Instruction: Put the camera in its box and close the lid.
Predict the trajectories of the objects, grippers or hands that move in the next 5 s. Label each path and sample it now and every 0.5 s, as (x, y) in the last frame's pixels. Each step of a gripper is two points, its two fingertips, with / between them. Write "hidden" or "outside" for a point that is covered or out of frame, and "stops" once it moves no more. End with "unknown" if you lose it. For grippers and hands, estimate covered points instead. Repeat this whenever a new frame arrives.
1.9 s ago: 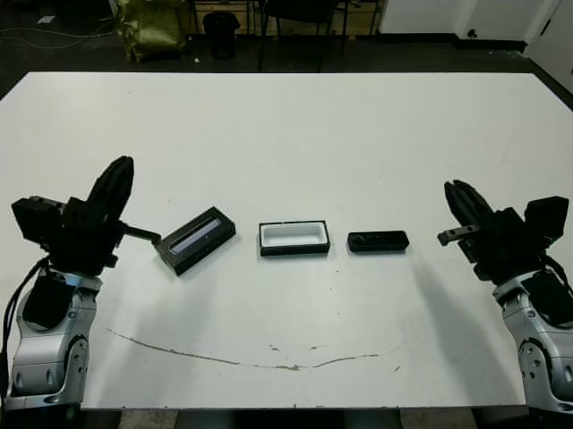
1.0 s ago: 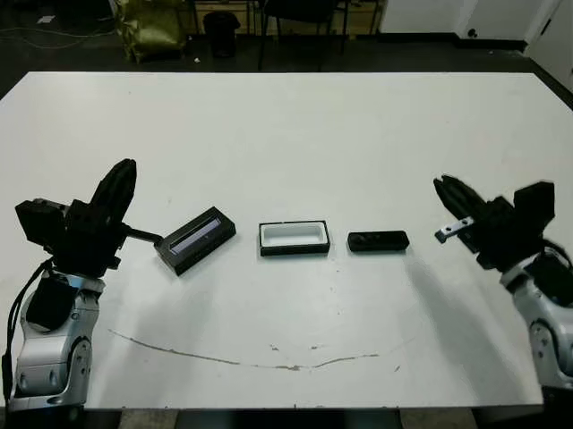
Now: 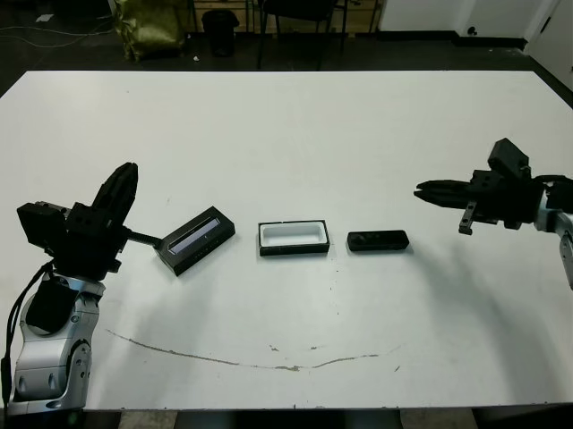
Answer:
right gripper: (414, 193)/(416, 186) (405, 194)/(407, 186) (398, 199)/(399, 191) (392, 208)/(394, 200) (387, 219)/(389, 212) (385, 227)/(386, 220) (387, 236)/(388, 228) (387, 241)/(387, 233) (386, 242)/(386, 235) (390, 247)/(389, 240) (392, 249)/(390, 243)

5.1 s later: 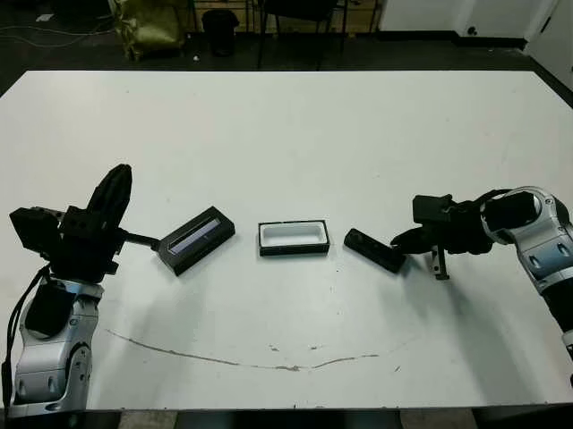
right gripper: (392, 249)/(390, 243) (394, 252)/(392, 246) (420, 206)/(423, 199) (432, 179)/(440, 173) (397, 223)/(404, 217) (389, 234)/(395, 228) (390, 237)/(396, 231) (382, 245)/(387, 238) (382, 263)/(394, 236) (378, 270)/(393, 238) (373, 277)/(391, 241)

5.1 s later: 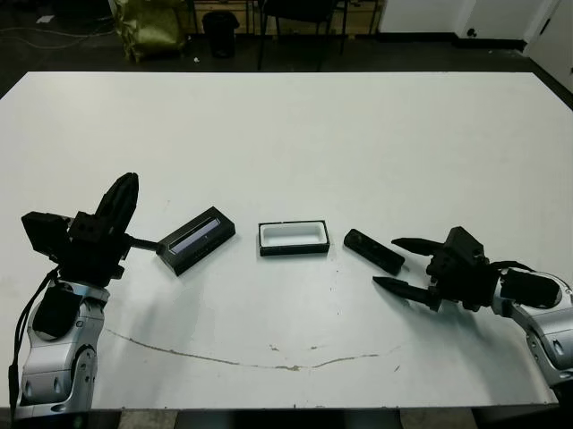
black bar-shaped camera: (374, 252) (369, 248) (367, 247) (374, 209) (346, 192) (313, 206) (310, 216) (307, 224) (300, 231) (295, 233) (293, 234)
right gripper: (372, 278)/(391, 241) (364, 260)/(374, 240) (362, 257)/(373, 238) (370, 220)/(379, 200) (345, 203)/(350, 182) (315, 217)/(315, 194) (313, 228)/(312, 205) (310, 234)/(308, 213) (303, 240)/(300, 220) (298, 243)/(296, 223) (295, 243)/(294, 223)

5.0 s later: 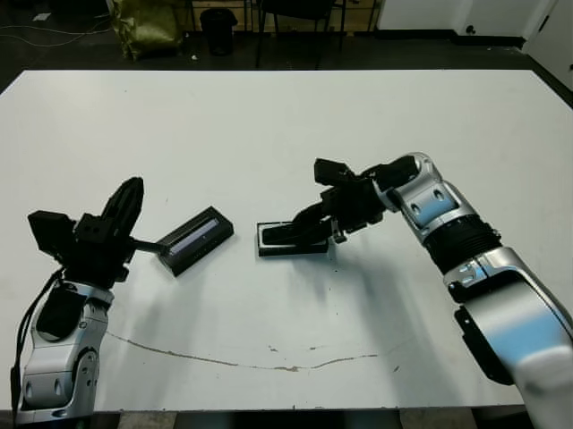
right gripper: (295, 243)/(294, 223) (295, 251)/(292, 218) (294, 259)/(290, 214) (293, 257)/(289, 202) (297, 208)/(304, 161) (302, 181)/(318, 157) (299, 199)/(303, 189) (303, 210)/(307, 201) (307, 228)/(310, 219) (317, 229)/(321, 221) (359, 199)/(366, 192)

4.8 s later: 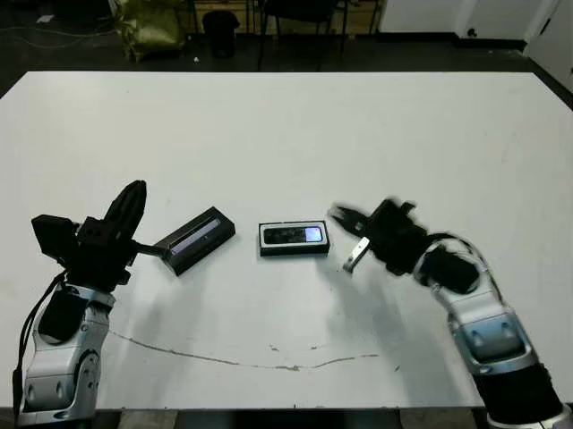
left gripper: (137, 181)/(144, 182) (133, 181)/(140, 184) (145, 196)/(167, 206) (160, 214)/(201, 233) (160, 216)/(205, 239) (156, 213)/(202, 239) (153, 211)/(199, 240) (156, 213)/(199, 244) (157, 219)/(199, 251) (158, 226)/(199, 258) (163, 232)/(204, 265)
right gripper: (329, 214)/(334, 206) (405, 177)/(415, 173) (419, 181)/(429, 178) (417, 195)/(427, 193) (415, 201)/(424, 199) (413, 205)/(422, 203) stops

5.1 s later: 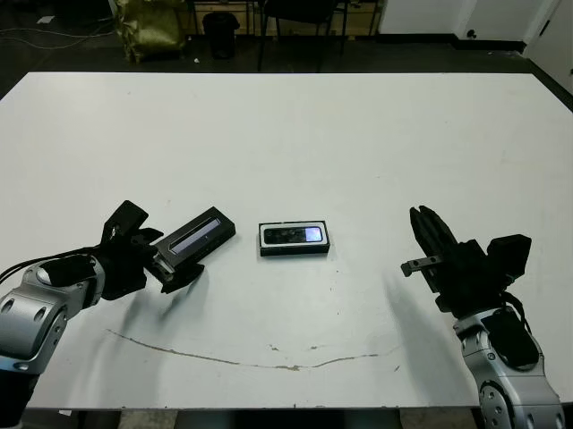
black box lid: (195, 240) (195, 240) (195, 240) (196, 240) (196, 237) (189, 218) (232, 202) (287, 186) (293, 214) (293, 218) (300, 223)
left gripper: (164, 233)/(205, 266) (163, 228)/(204, 260) (163, 231)/(205, 256) (169, 232)/(202, 265) (174, 230)/(197, 260) (167, 216)/(191, 240) (209, 192)/(225, 223) (263, 167)/(270, 208) (276, 189)/(276, 229) (276, 194)/(278, 232) (279, 200)/(283, 235)
right gripper: (412, 208)/(421, 206) (412, 209)/(421, 207) (412, 210)/(421, 208) (411, 211)/(420, 209) (412, 210)/(421, 208) (412, 210)/(421, 208) (411, 213)/(420, 211) (410, 216)/(419, 214) (411, 215)/(420, 214) (409, 216)/(418, 215) (408, 220)/(417, 218)

